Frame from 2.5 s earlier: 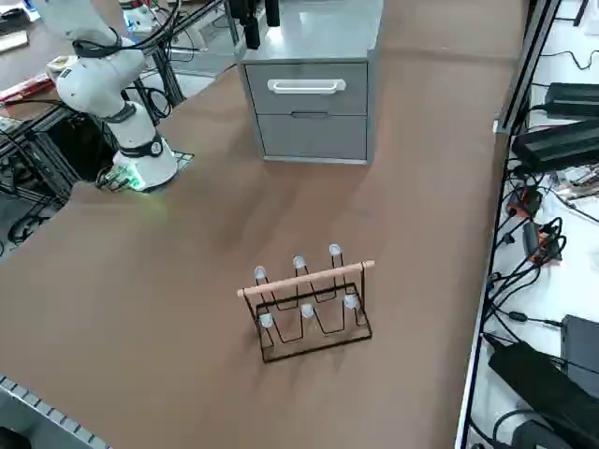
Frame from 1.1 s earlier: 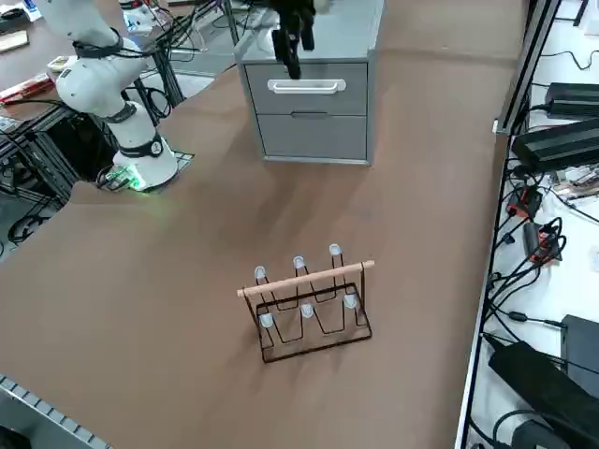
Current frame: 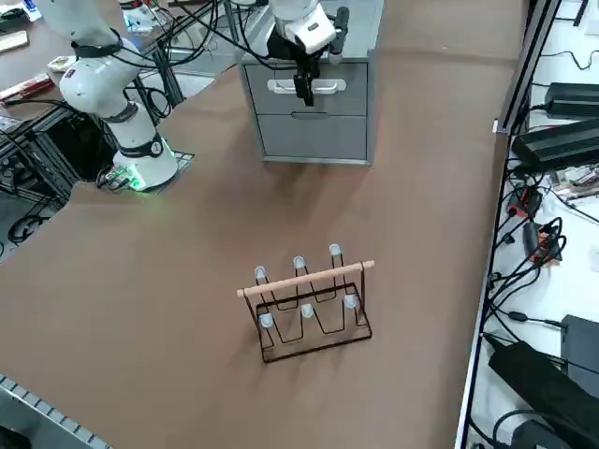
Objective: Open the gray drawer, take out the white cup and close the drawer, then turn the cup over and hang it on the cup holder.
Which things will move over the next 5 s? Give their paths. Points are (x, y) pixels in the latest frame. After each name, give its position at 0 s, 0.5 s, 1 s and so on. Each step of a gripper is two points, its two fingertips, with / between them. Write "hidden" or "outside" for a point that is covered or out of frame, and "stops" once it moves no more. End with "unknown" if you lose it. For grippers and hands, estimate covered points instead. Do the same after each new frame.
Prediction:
gray drawer with white handle: (307, 89) (307, 89) (307, 89) (307, 89) (306, 92) (303, 97) (300, 102) (297, 108) (295, 113) (293, 118) (291, 122)
gripper: (310, 105)/(316, 76) (307, 110)/(313, 82) (308, 115)/(314, 87) (308, 116)/(315, 88) (309, 117)/(315, 89) (305, 128)/(310, 99) (298, 144)/(303, 114) (287, 156)/(292, 127) (275, 177)/(280, 145) (275, 167)/(282, 135) (294, 100)/(308, 70)

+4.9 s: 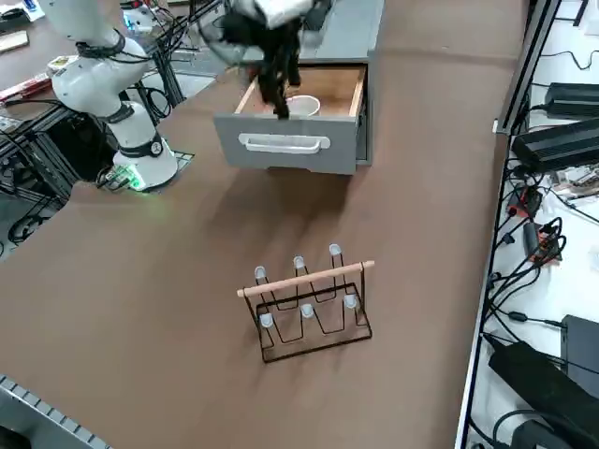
white cup with black handle: (300, 117) (300, 117) (299, 118) (298, 118) (298, 108) (298, 98) (283, 84) (258, 84) (246, 139) (234, 194) (229, 235)
gripper: (285, 116)/(298, 84) (309, 81)/(322, 57) (309, 104)/(323, 84) (309, 114)/(325, 96) (309, 116)/(321, 104) (313, 101)/(314, 100) (303, 63)/(305, 62) (268, 62)/(270, 61) (246, 119)/(247, 118) (241, 174)/(242, 172) (232, 221)/(232, 219)

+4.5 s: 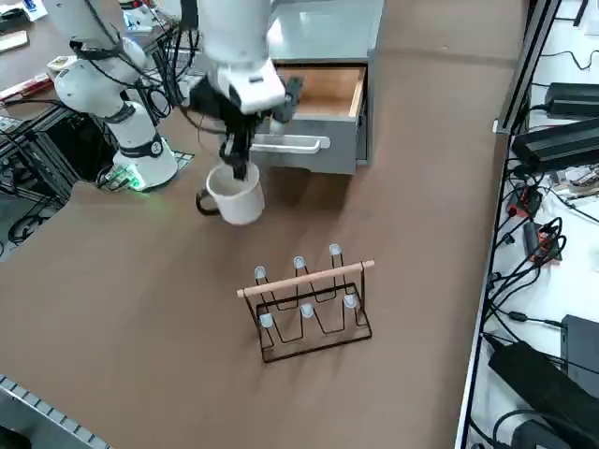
gray drawer with white handle: (291, 122) (291, 122) (291, 122) (291, 122) (292, 120) (292, 120) (292, 120) (292, 120) (294, 116) (298, 108) (301, 100)
white cup with black handle: (234, 194) (229, 235) (234, 253) (241, 263) stops
gripper: (241, 174)/(242, 172) (232, 221)/(232, 219) (227, 241)/(227, 239) (235, 249)/(234, 247) (246, 249)/(244, 242) (247, 237)/(241, 211) (257, 209)/(252, 181) (270, 188)/(270, 179) (288, 163)/(288, 163) (304, 141)/(304, 140) (313, 124)/(314, 123)

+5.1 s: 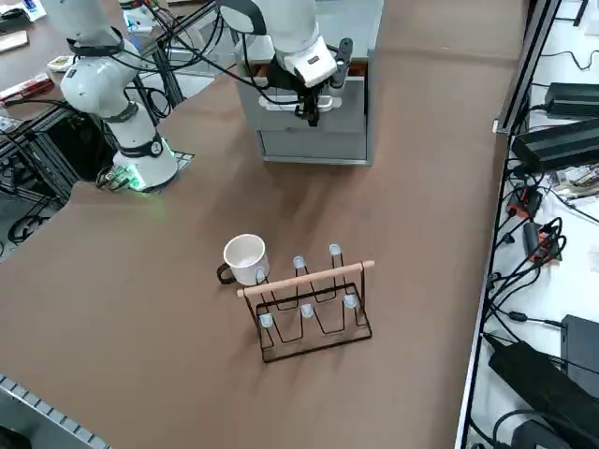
gripper: (314, 122)/(314, 121) (317, 111)/(317, 111) (319, 105)/(319, 104) (322, 103)/(322, 102) (302, 98)/(303, 95) (254, 160)/(254, 152) (206, 230)/(206, 207) (183, 258)/(182, 222) (178, 269)/(176, 234) (182, 282)/(178, 248) (204, 281)/(198, 250)

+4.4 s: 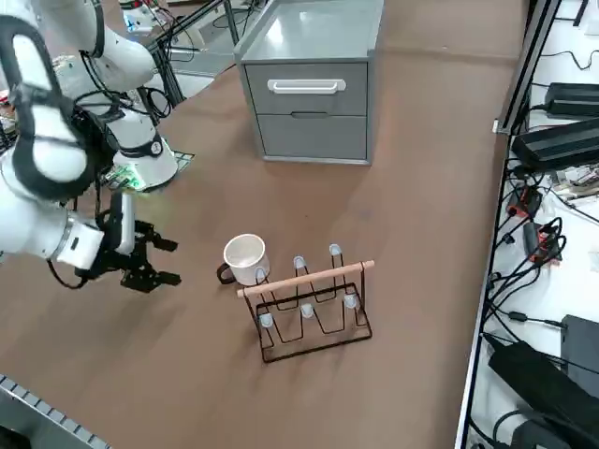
white cup with black handle: (245, 260) (245, 260) (245, 260) (245, 260) (247, 260) (250, 261) (252, 261) (236, 251) (210, 233) (200, 211) (211, 188)
gripper: (179, 281)/(176, 247) (199, 282)/(194, 250) (211, 281)/(204, 252) (226, 279)/(219, 251) (234, 281)/(226, 254) (236, 280)/(230, 258) (238, 274)/(237, 268) (226, 265)/(224, 259) (185, 244)/(183, 238) (178, 224)/(176, 217) (187, 190)/(186, 182)

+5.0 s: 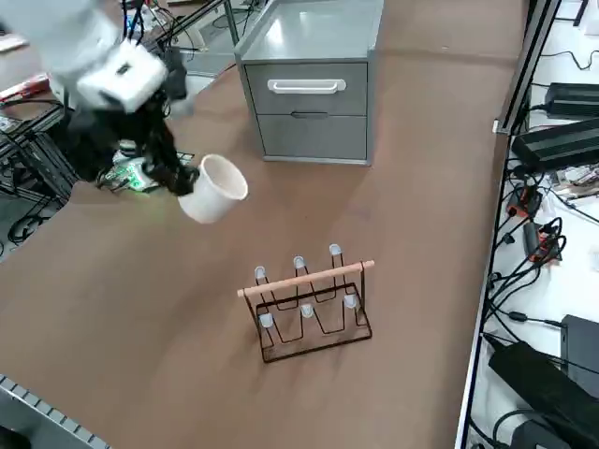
white cup with black handle: (211, 188) (214, 181) (217, 174) (220, 166) (214, 183) (209, 199) (209, 213) (217, 219) (229, 221) (251, 225) (271, 228)
gripper: (187, 190)/(186, 182) (202, 159)/(202, 151) (218, 143)/(218, 137) (208, 149)/(208, 145) (206, 163)/(203, 160) (203, 177)/(198, 175) (216, 188)/(209, 186) (228, 194)/(219, 192) (243, 197)/(234, 195) (264, 199)/(255, 197) (286, 207)/(276, 205)

